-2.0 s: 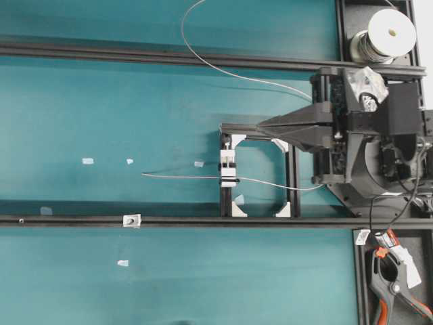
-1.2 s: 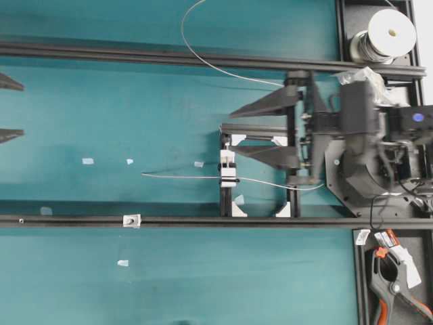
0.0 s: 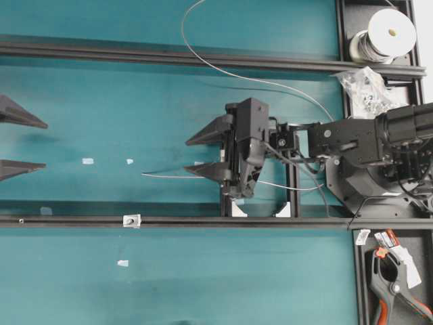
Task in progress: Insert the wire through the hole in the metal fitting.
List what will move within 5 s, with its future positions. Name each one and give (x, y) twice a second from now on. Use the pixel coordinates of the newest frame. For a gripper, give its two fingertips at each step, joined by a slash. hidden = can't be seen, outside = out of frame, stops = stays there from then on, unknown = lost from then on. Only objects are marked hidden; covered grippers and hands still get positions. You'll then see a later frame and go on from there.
thin silver wire: (241, 178) (241, 178) (241, 178) (241, 178) (241, 178) (241, 178) (240, 178) (242, 181) (251, 187) (256, 197) (259, 208)
robot's left gripper: (49, 126)/(47, 169) (57, 134)/(54, 176) (56, 134)/(54, 176) (56, 134)/(54, 176) (56, 134)/(53, 176) (56, 134)/(53, 176) (56, 134)/(53, 176) (57, 133)/(54, 174) (36, 126)/(32, 170) (18, 126)/(10, 173) (1, 123)/outside
robot's right gripper: (188, 171)/(192, 142) (188, 184)/(191, 156) (185, 187)/(190, 160) (181, 188)/(185, 160) (180, 182)/(183, 167) (183, 175)/(184, 175) (181, 173)/(181, 172) (186, 168)/(186, 168) (198, 169)/(198, 169) (216, 187)/(216, 186) (223, 202)/(223, 201)

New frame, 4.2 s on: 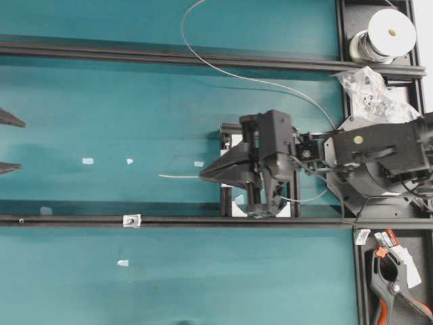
thin silver wire: (254, 190) (257, 202) (260, 213) (259, 219) (257, 219) (256, 217) (255, 218) (254, 219) (252, 220) (246, 222) (242, 222)
robot's left gripper: (27, 123)/(22, 169) (11, 125)/(2, 172) outside outside outside outside outside outside outside outside outside
robot's right gripper: (207, 176)/(207, 176) (218, 198)/(218, 197) (221, 211)/(221, 211) (211, 221)/(211, 220) (204, 217)/(205, 217) (204, 214)/(204, 213) (203, 215)/(203, 214) (201, 220)/(202, 219) (200, 221)/(200, 220) (193, 222)/(193, 221) (188, 222)/(188, 221)

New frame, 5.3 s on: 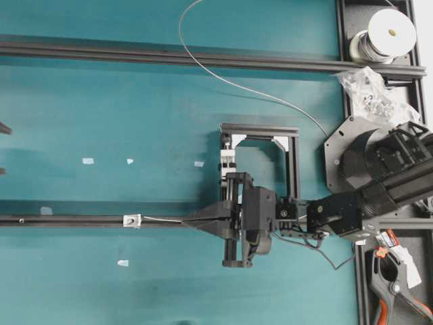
thin silver wire: (241, 221) (240, 222) (239, 222) (238, 223) (235, 223) (228, 222) (220, 221) (213, 221) (207, 220) stops
robot's left gripper: (14, 131)/(7, 174) (68, 159)/(60, 201) (88, 169)/(81, 211) (108, 183)/(101, 224) (109, 184)/(102, 224) (109, 184)/(102, 225) (112, 185)/(105, 225) (115, 187)/(107, 228) (115, 187)/(108, 227) (120, 194)/(114, 227) (118, 201)/(113, 226)
robot's right gripper: (188, 222)/(188, 221) (188, 222)/(188, 221) (187, 224)/(187, 223) (186, 225)/(186, 224) (181, 226)/(181, 225) (176, 224)/(176, 223) (166, 223)/(166, 222) (157, 223)/(157, 222) (150, 223)/(150, 222) stops

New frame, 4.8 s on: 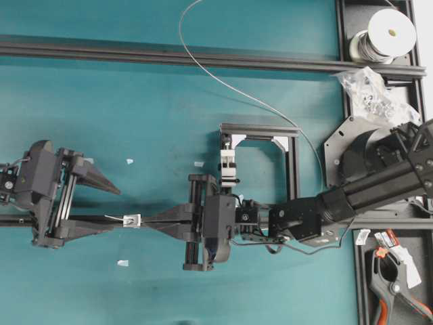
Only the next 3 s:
thin silver wire: (204, 219) (204, 219) (204, 222) (204, 225) (191, 226) (169, 221) (150, 219)
robot's left gripper: (119, 197)/(114, 228) (118, 207)/(116, 222) (117, 216)/(117, 216) (117, 217)/(117, 217) (98, 219)/(98, 219) (68, 217)/(68, 217) (39, 215)/(39, 215)
robot's right gripper: (149, 223)/(149, 222) (149, 223)/(149, 222) (150, 223)/(150, 222) (149, 231)/(151, 215) (148, 247)/(153, 202) stops

